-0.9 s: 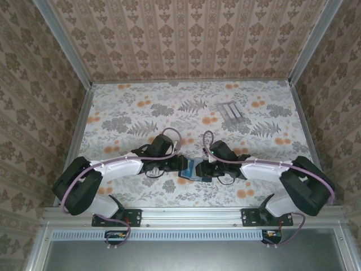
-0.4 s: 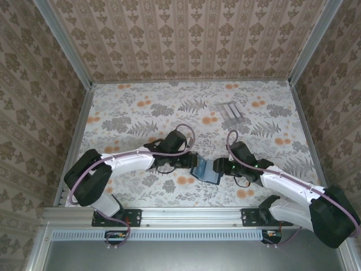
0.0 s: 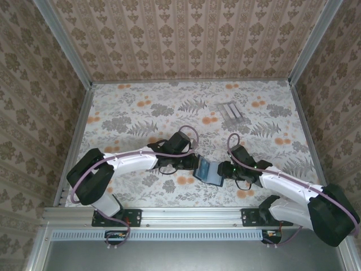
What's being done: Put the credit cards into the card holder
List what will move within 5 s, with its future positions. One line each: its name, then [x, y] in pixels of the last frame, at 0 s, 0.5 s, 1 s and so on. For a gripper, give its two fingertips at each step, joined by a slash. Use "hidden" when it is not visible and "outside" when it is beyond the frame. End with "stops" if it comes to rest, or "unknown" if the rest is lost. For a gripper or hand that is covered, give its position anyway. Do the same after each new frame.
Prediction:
dark blue card holder: [209, 172] [207, 173] [202, 168] [210, 161] [214, 162] [214, 162] [208, 162] [201, 161] [199, 162] [197, 162] [196, 163]
robot's left gripper: [195, 166]/[197, 166] [192, 167]/[192, 167] [190, 163]/[190, 163] [200, 156]/[203, 156] [213, 158]/[219, 157] [210, 161]/[216, 160] [197, 162]/[203, 161] [181, 162]/[189, 161] [182, 153]/[191, 153] [184, 153]/[192, 154] [185, 153]/[192, 153]
robot's right gripper: [220, 170]/[227, 172] [225, 170]/[227, 170] [213, 163]/[213, 163] [213, 154]/[213, 154] [226, 156]/[226, 156] [224, 159]/[225, 159] [219, 155]/[219, 155] [201, 150]/[201, 150] [203, 148]/[203, 148] [202, 153]/[202, 153] [196, 156]/[197, 156]

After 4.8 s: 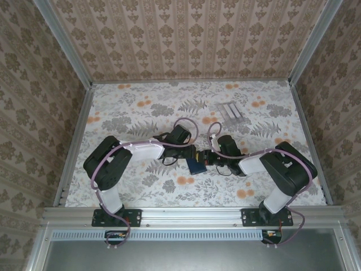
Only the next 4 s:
dark blue card holder: [196, 163] [196, 164] [195, 165] [192, 167] [189, 168] stops
robot's left gripper: [185, 153]/[193, 153] [186, 153]/[191, 153] [186, 154]/[191, 154] [186, 154]/[190, 153] [175, 154]/[179, 152] [145, 141]/[154, 137] [115, 138]/[136, 133] [115, 144]/[135, 147] [114, 133]/[133, 135]
robot's right gripper: [196, 157]/[197, 157] [197, 156]/[197, 156] [196, 160]/[197, 160] [191, 164]/[191, 164] [185, 166]/[187, 165] [186, 157]/[193, 151] [222, 130]/[243, 125] [249, 136]/[271, 137] [242, 131]/[262, 132]

